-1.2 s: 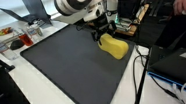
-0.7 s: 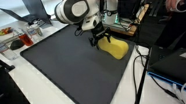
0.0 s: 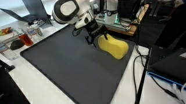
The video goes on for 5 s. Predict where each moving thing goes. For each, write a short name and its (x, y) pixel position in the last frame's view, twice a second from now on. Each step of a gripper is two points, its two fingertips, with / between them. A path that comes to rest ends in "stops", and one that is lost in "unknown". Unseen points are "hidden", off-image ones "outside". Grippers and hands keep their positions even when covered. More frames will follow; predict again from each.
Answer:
gripper: (96, 47)/(106, 40) (90, 40)/(100, 34) (90, 32)/(100, 26) (96, 24)/(106, 19) (101, 22)/(114, 19) (112, 14)/(127, 13) (123, 16)/(135, 16) (127, 18)/(138, 17) (129, 18)/(141, 17) (128, 22)/(141, 21) (123, 26)/(136, 26)

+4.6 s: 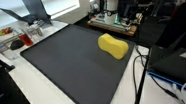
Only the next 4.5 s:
gripper: (127, 24)/(140, 23) (120, 25)/(133, 26) (111, 23)/(124, 25) (121, 19)/(135, 22) (133, 16)/(144, 18) (141, 15)/(144, 17) (145, 25)/(141, 22) (132, 38)/(128, 31) (122, 41)/(117, 33) (121, 38)/(113, 31)

